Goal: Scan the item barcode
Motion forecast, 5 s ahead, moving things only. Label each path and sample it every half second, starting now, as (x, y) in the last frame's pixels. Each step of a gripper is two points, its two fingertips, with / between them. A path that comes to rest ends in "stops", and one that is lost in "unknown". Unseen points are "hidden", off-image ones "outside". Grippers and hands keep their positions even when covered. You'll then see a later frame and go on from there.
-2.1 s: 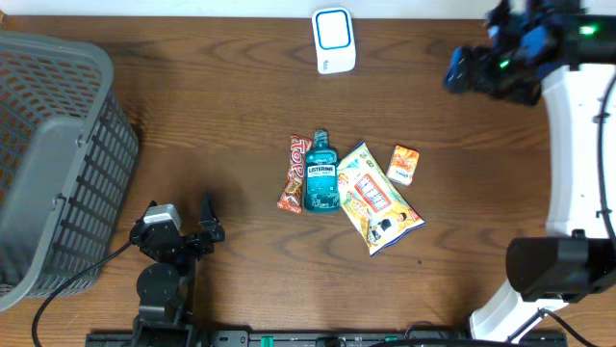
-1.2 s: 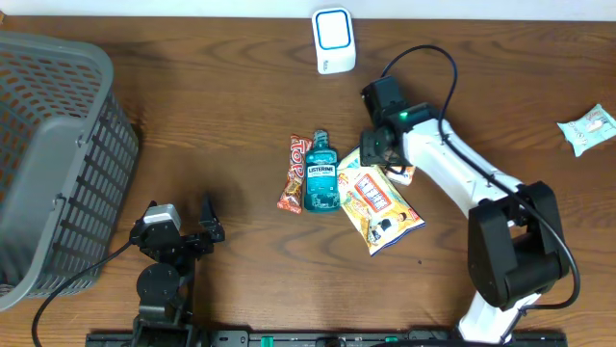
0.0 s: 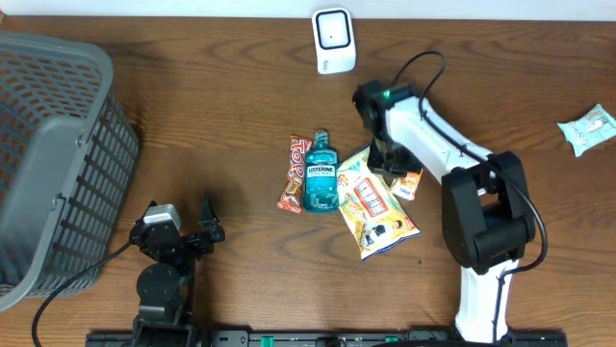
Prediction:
small orange tissue pack: (407, 180) (405, 175) (405, 175) (407, 180) (408, 197) (389, 191) (369, 177) (348, 163) (355, 169) (357, 141) (338, 63)
robot's right gripper: (401, 176)/(401, 176) (405, 168)/(410, 171) (385, 158)/(415, 169) (402, 177)/(404, 178) (410, 195)/(410, 195) (380, 187)/(380, 187) (371, 184)/(371, 184) (351, 168)/(351, 168) (359, 171)/(359, 171) (362, 150)/(362, 150) (330, 44)/(330, 44)

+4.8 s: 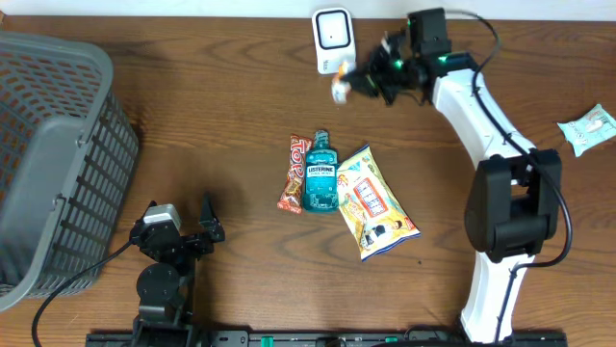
small orange tissue pack: (343, 82) (332, 35) (345, 21) (373, 28) (397, 34) hidden (602, 204) stops
robot's right gripper: (342, 77)/(342, 77) (328, 8)/(328, 8) (324, 38)/(324, 38) (327, 39)/(327, 39) (465, 40)/(465, 40) (605, 163)/(605, 163) (598, 158)/outside (532, 85)/(582, 112) (389, 127)/(441, 123) (349, 201)/(389, 177) (341, 221)/(372, 189)

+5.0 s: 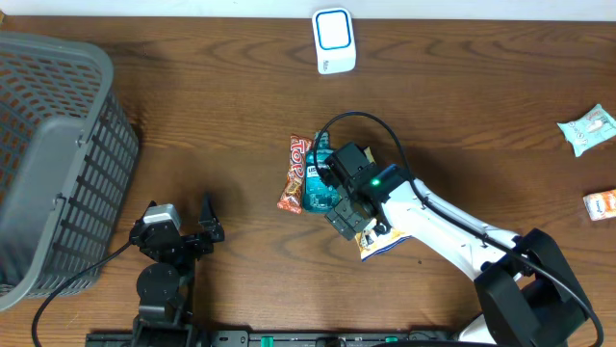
yellow snack bag: (373, 202) (369, 201) (357, 211) (345, 205) (341, 209) (321, 222) (324, 221) (336, 217) (350, 213) (361, 197) (365, 166)
blue Listerine mouthwash bottle: (321, 174) (317, 174) (295, 175) stops
red candy bar: (295, 173) (292, 173) (272, 168) stops
robot's right gripper: (341, 221)/(372, 189) (351, 215)/(364, 201) (348, 216)/(349, 216) (332, 205)/(332, 205) (330, 213)/(330, 212) (312, 225)/(311, 225) (311, 226)/(310, 225) (326, 220)/(326, 219) (347, 209)/(347, 209) (352, 217)/(352, 217) (362, 168)/(362, 168)

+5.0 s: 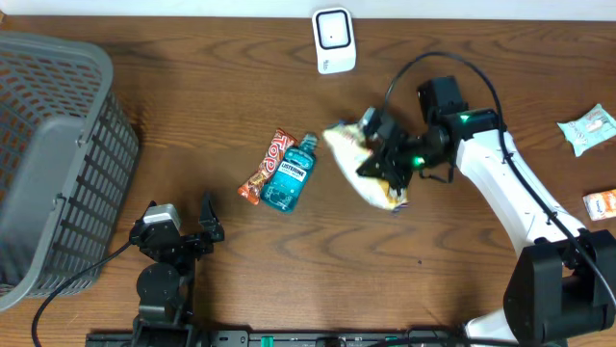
yellow snack bag: (365, 166) (364, 135) (364, 104) (366, 81) (378, 92) (389, 102) (471, 123) (569, 147) (585, 157) stops
robot's right gripper: (362, 168)/(362, 168) (378, 130)/(378, 130) (360, 75)/(360, 75) (347, 55)/(348, 55) (350, 63)/(350, 63) (375, 97)/(376, 96) (496, 82)/(496, 82) (601, 127)/(608, 131) outside (572, 60)/(607, 95) (385, 60)/(427, 78)

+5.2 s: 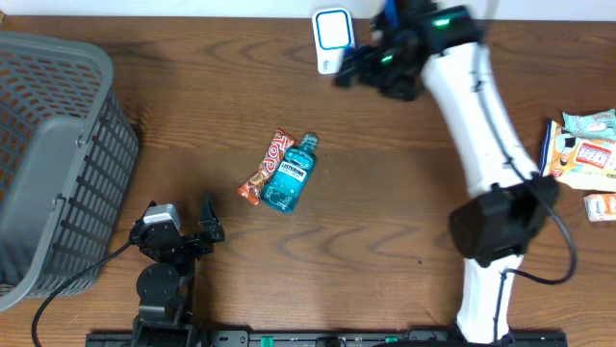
blue Listerine mouthwash bottle: (291, 175) (291, 175) (292, 176) (301, 176) (317, 157) (323, 117) (330, 117) (333, 111) stops
robot's right gripper: (331, 86)/(376, 95) (276, 148)/(319, 154) (279, 161)/(321, 167) (291, 160)/(315, 163) (306, 137)/(332, 137) (308, 87)/(336, 88) (326, 92)/(351, 97) (334, 89)/(358, 100) (327, 90)/(350, 102) stops

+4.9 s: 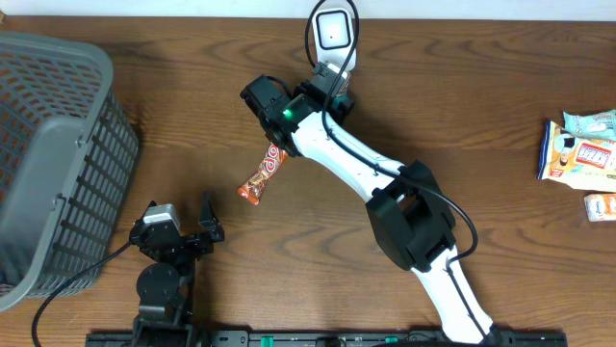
robot's right gripper: (328, 86)/(350, 101) (325, 88)/(347, 102) (317, 91)/(341, 105) (322, 81)/(346, 96) (327, 79)/(350, 93) (322, 76)/(358, 96) (304, 90)/(344, 95) (318, 82)/(362, 71) (327, 92)/(369, 70) (314, 93)/(353, 69) (314, 98)/(340, 85)

